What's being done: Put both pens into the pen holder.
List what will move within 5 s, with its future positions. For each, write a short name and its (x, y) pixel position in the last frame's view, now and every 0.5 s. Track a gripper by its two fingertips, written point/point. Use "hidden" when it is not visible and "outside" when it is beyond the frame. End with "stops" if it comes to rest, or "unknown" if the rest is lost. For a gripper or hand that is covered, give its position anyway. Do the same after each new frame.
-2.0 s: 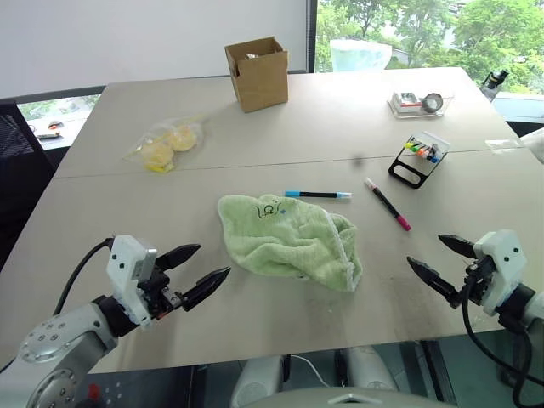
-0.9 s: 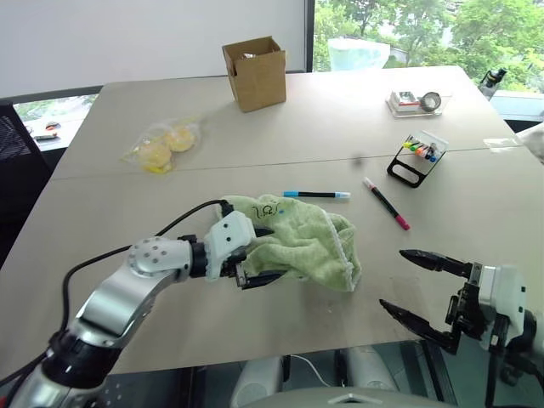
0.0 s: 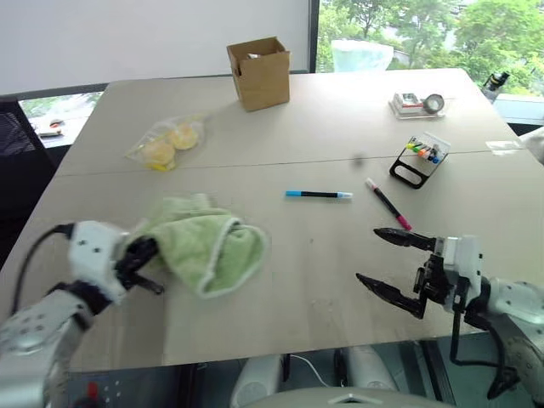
green towel: (197, 243) (147, 245) (147, 247) (144, 256) (140, 254) (135, 252) (133, 252) (128, 256) stops
black pen with pink cap: (388, 204) (392, 205) (389, 204) (381, 201) (371, 197) (362, 192) (385, 148) (415, 153) (414, 159) (411, 156) (413, 149)
clear pen holder with black stand: (419, 160) (423, 161) (421, 160) (416, 158) (416, 158) (416, 158) (416, 156) (412, 155) (408, 154) (409, 154) (414, 151)
left gripper: (153, 241)/(157, 246) (82, 237)/(99, 243) (141, 216)/(170, 231) (232, 213)/(256, 236) (255, 202)/(280, 220) (277, 191)/(303, 205) (277, 195)/(303, 218) (275, 195)/(302, 218) (277, 189)/(303, 214) stops
right gripper: (373, 230)/(356, 274) (357, 224)/(344, 264) (377, 211)/(355, 240) (397, 202)/(374, 220) (384, 201)/(370, 213) (371, 201)/(367, 205) (389, 156)/(386, 160) (415, 156)/(411, 159) (414, 168)/(410, 171) (411, 159)/(406, 161) (411, 147)/(408, 150)

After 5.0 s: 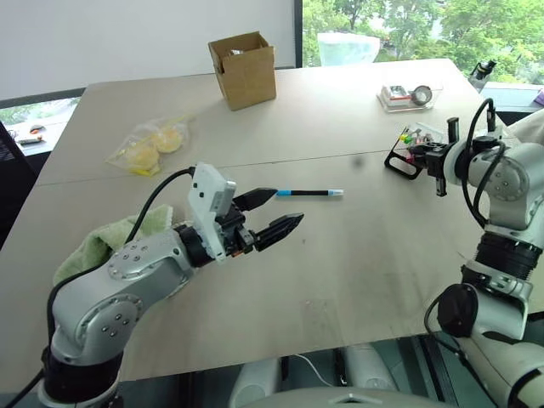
black pen with pink cap: (413, 149) (414, 144) (415, 138) (416, 136) (420, 134) hidden (428, 133) (422, 133) (422, 132) (422, 132) hidden
black pen with blue cap: (309, 193) (309, 193) (309, 193) (309, 193) (309, 193) (309, 193) (309, 193) (309, 193) (307, 192) (303, 191) (328, 134)
clear pen holder with black stand: (414, 151) (415, 149) (413, 145) (411, 142) stops
left gripper: (278, 190)/(304, 214) (275, 197)/(302, 220) (273, 198)/(301, 221) (271, 196)/(300, 218) (269, 196)/(298, 218) (257, 201)/(286, 224) (236, 215)/(265, 235) (232, 210)/(264, 229) (233, 216)/(264, 234) (235, 220)/(267, 238) (239, 218)/(271, 236)
right gripper: (411, 147)/(408, 150) (408, 142)/(404, 145) (411, 132)/(408, 134) (416, 131)/(412, 133) (410, 104)/(409, 147) (378, 141)/(348, 153) (308, 170)/(298, 202) (309, 173)/(300, 202) (302, 182)/(297, 196) (296, 186)/(292, 191) (324, 127)/(320, 132)

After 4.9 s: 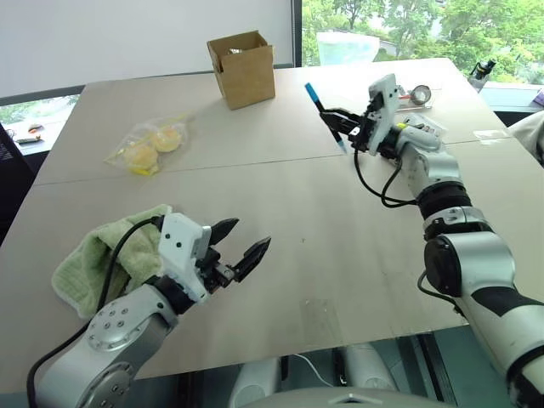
black pen with blue cap: (326, 118) (334, 199) (330, 203) (325, 203) (305, 163) (349, 130) (369, 119) (388, 112) (356, 91) (320, 122) (325, 130)
clear pen holder with black stand: (414, 140) (414, 140) (412, 140) (404, 140) (407, 140) (404, 140) (403, 139) (403, 139) (413, 142) (404, 139) (404, 139)
left gripper: (239, 219)/(271, 237) (241, 213)/(273, 233) (246, 222)/(276, 241) (248, 227)/(278, 245) (248, 226)/(279, 242) (250, 220)/(282, 239) (251, 224)/(282, 243) (248, 228)/(280, 247) (257, 190)/(286, 201) (300, 166)/(329, 170) (312, 167)/(317, 168)
right gripper: (323, 110)/(320, 115) (326, 193)/(323, 199) (328, 179)/(321, 203) (314, 193)/(310, 202) (297, 152)/(293, 157) (338, 118)/(335, 124) (355, 111)/(352, 117) (376, 104)/(373, 109) (354, 81)/(352, 84) (320, 107)/(317, 110) (328, 113)/(325, 116)

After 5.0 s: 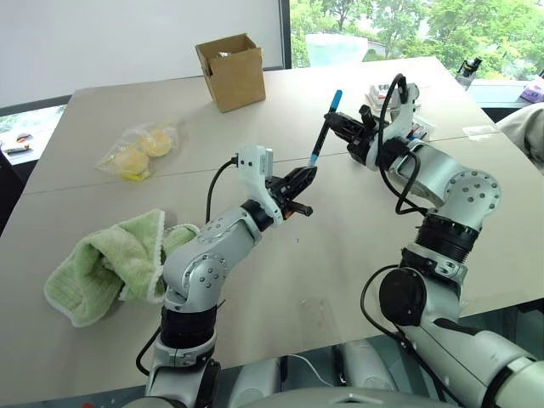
black pen with blue cap: (325, 130) (322, 147) (325, 160) (321, 161) (364, 140) (406, 118) (411, 121) (410, 122) (409, 122) (411, 129) hidden
left gripper: (312, 167)/(317, 168) (303, 181)/(308, 184) (303, 193)/(309, 196) (303, 199)/(309, 202) (290, 193)/(309, 204) (277, 188)/(309, 207) (287, 184)/(319, 210) (285, 189)/(316, 217) (283, 192)/(313, 219) stops
right gripper: (328, 113)/(325, 116) (322, 132)/(318, 136) (318, 145)/(314, 148) (320, 144)/(316, 147) (356, 120)/(351, 127) (392, 97)/(386, 106) (401, 101)/(395, 108) (399, 103)/(394, 111) (396, 104)/(391, 113) (402, 116)/(397, 126) (408, 102)/(389, 138)

